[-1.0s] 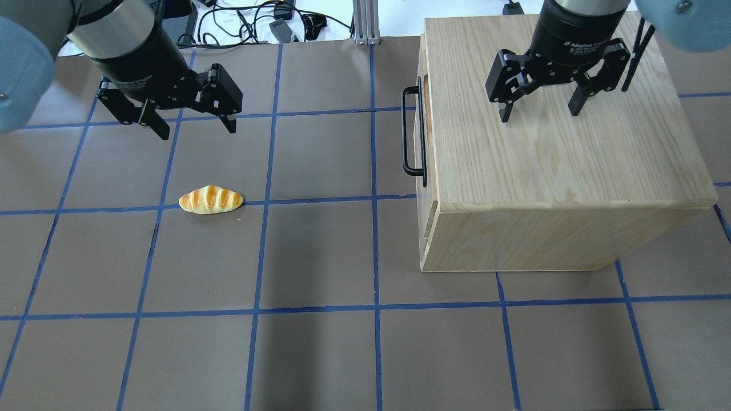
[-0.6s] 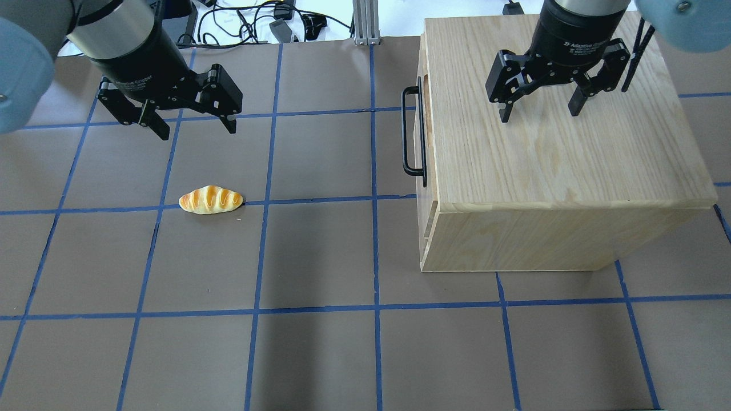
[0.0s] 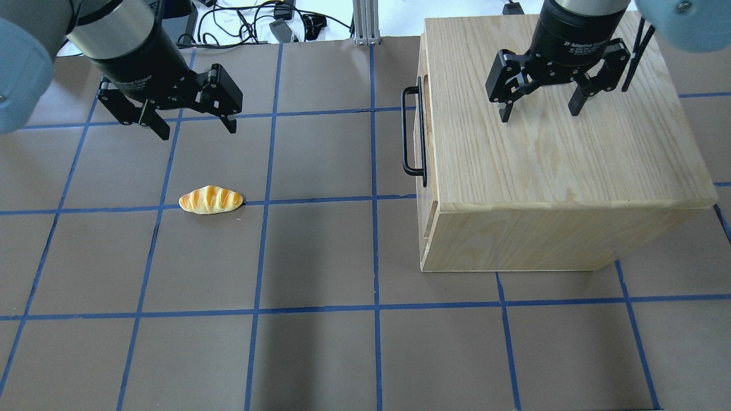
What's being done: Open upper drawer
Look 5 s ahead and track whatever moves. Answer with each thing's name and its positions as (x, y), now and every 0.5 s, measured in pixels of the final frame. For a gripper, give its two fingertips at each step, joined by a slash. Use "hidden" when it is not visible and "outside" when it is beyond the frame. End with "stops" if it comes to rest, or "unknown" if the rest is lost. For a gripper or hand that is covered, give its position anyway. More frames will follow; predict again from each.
wooden upper drawer with black handle: (503, 135) (503, 135) (503, 135) (503, 135) (500, 135) (473, 136) (445, 136) (411, 137) (367, 138) (354, 139) (351, 139)
robot's left gripper: (170, 135)/(232, 128) (173, 135)/(234, 129) (236, 128)/(291, 119) (321, 119)/(370, 110) (355, 127)/(403, 120) (364, 134)/(410, 129) (331, 127)/(374, 121) (278, 122)/(320, 114) (230, 117)/(272, 107) (201, 113)/(246, 102) (148, 116)/(205, 106)

